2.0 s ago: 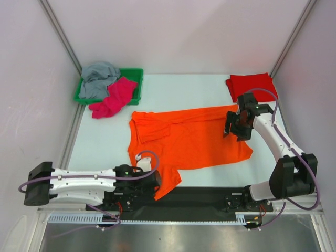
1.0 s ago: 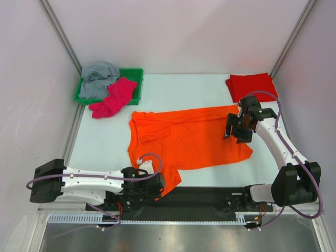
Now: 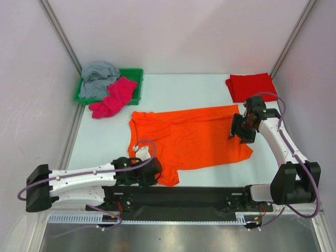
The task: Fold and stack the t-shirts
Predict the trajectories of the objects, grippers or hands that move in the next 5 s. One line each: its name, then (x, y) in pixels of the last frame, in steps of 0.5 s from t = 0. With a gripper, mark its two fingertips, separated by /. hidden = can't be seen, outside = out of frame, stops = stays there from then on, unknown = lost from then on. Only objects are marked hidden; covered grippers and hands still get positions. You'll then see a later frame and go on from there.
orange t-shirt: (185, 142) (186, 140) (186, 139) (185, 139) (185, 139) (185, 139) (185, 139) (185, 139) (187, 137) (188, 137) (187, 133)
robot's left gripper: (156, 181)/(156, 181) (155, 161)/(155, 161) (152, 151)/(152, 151) (149, 150)/(149, 150) (150, 150)/(150, 150) (151, 150)/(151, 150) (151, 150)/(151, 150) (151, 150)/(151, 150) (148, 146)/(148, 146) (143, 148)/(143, 148) (149, 133)/(149, 133)
robot's right gripper: (229, 139)/(240, 142) (244, 151)/(250, 155) (247, 150)/(252, 157) (232, 142)/(236, 146) (235, 134)/(242, 139) (238, 139)/(243, 144) (235, 139)/(237, 142) (233, 141)/(233, 141) (249, 148)/(249, 148) (257, 155)/(257, 155) (255, 139)/(255, 139)

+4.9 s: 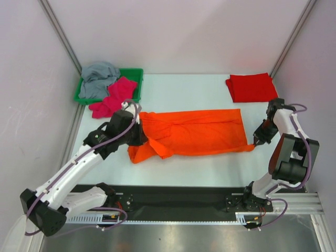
orange t-shirt: (188, 134) (186, 131) stops
robot's left gripper: (147, 139)/(147, 139) (151, 116)/(151, 116) (150, 108)/(150, 108) (150, 107)/(150, 107) (148, 106)/(148, 106) (140, 102)/(150, 101) (125, 135)/(136, 132) (125, 150)/(134, 146) (130, 148)/(135, 145) (130, 146)/(130, 146) (125, 152)/(135, 145)
robot's right gripper: (255, 145)/(255, 145) (250, 129)/(250, 129) (245, 122)/(245, 122) (244, 120)/(244, 120) (243, 119)/(243, 119) (241, 115)/(245, 117) (238, 119)/(249, 123) (231, 132)/(242, 136) (232, 132)/(242, 136) (242, 136)/(250, 142) (241, 136)/(248, 142)

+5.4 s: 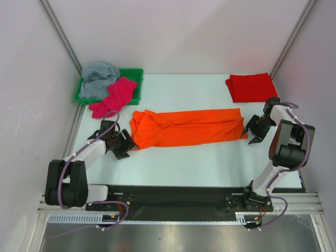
robot's left gripper: (129, 155)/(138, 148) (135, 150)/(136, 149) (135, 150)/(135, 149) (130, 150)/(130, 150) (122, 146)/(130, 140) (148, 128)/(155, 124) (156, 129)/(162, 125) (166, 124)/(167, 123) (172, 113)/(178, 110) (162, 117)/(164, 116) (163, 126)/(163, 126)
robot's right gripper: (242, 137)/(249, 143) (242, 135)/(250, 142) (245, 139)/(245, 139) (247, 143)/(247, 143) (241, 136)/(251, 141) (236, 128)/(247, 132) (238, 128)/(249, 132) (238, 127)/(249, 132) (238, 128)/(248, 132) stops

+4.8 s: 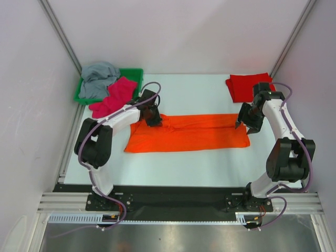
orange t-shirt: (186, 133) (186, 133) (186, 133) (186, 132) (186, 132) (185, 134) (181, 141) (181, 143) (181, 142) (189, 140) (187, 140)
robot's left gripper: (161, 125)/(162, 125) (174, 123)/(175, 123) (168, 121)/(170, 120) (150, 140)/(153, 140) (146, 144)/(149, 143) (144, 139)/(147, 138) (131, 130)/(137, 129) (146, 127)/(152, 126) (152, 127)/(159, 126) (177, 115)/(183, 114) (182, 109)/(188, 108)
robot's right gripper: (236, 128)/(247, 133) (236, 128)/(247, 133) (233, 128)/(244, 133) (218, 132)/(230, 135) (215, 134)/(228, 135) (212, 141)/(225, 144) (200, 152)/(213, 153) (209, 135)/(220, 135) (211, 148)/(222, 148) (206, 156)/(217, 158) (185, 166)/(197, 169)

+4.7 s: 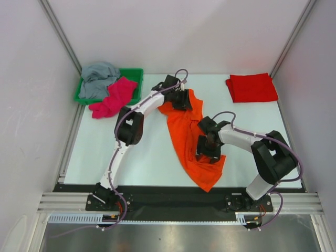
orange t-shirt: (191, 139) (184, 141) (183, 140) (183, 140) (185, 136) (185, 132) stops
robot's left gripper: (186, 111)/(192, 110) (173, 106)/(178, 104) (175, 95)/(179, 95) (182, 117)/(185, 117) (185, 111)/(189, 110) (181, 101)/(187, 99) (165, 80)/(174, 79) (147, 151)/(158, 150) (152, 178)/(161, 174) (159, 181)/(168, 176) (167, 182)/(174, 179)
robot's right gripper: (197, 160)/(209, 163) (187, 163)/(198, 166) (197, 156)/(206, 158) (199, 157)/(210, 160) (198, 163)/(205, 164) (198, 167)/(201, 168) (192, 175)/(195, 176) (199, 152)/(210, 156) (213, 159)/(222, 164) (212, 163)/(218, 168) (211, 164)/(218, 169)

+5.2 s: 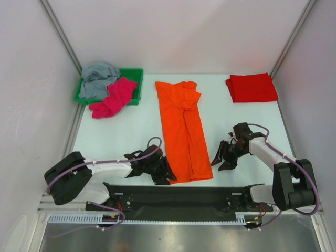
orange t-shirt: (183, 132) (183, 132) (183, 132) (182, 132) (181, 131) (181, 127) (180, 123) (180, 119) stops
robot's left gripper: (170, 183)/(176, 180) (171, 182)/(173, 181) (172, 181)/(172, 181) (169, 181)/(169, 181) (166, 182)/(166, 182) (160, 182)/(160, 182) (160, 142)/(160, 142) (162, 126)/(162, 126) (164, 121)/(164, 121) (161, 118)/(165, 116) (155, 108)/(157, 107)
robot's right gripper: (211, 165)/(218, 169) (210, 167)/(219, 172) (209, 171)/(217, 175) (208, 174)/(211, 176) (205, 178)/(205, 178) (203, 178)/(203, 178) (197, 140)/(197, 140) (195, 127)/(195, 127) (195, 122)/(195, 122) (196, 118)/(197, 119) (197, 112)/(202, 114)

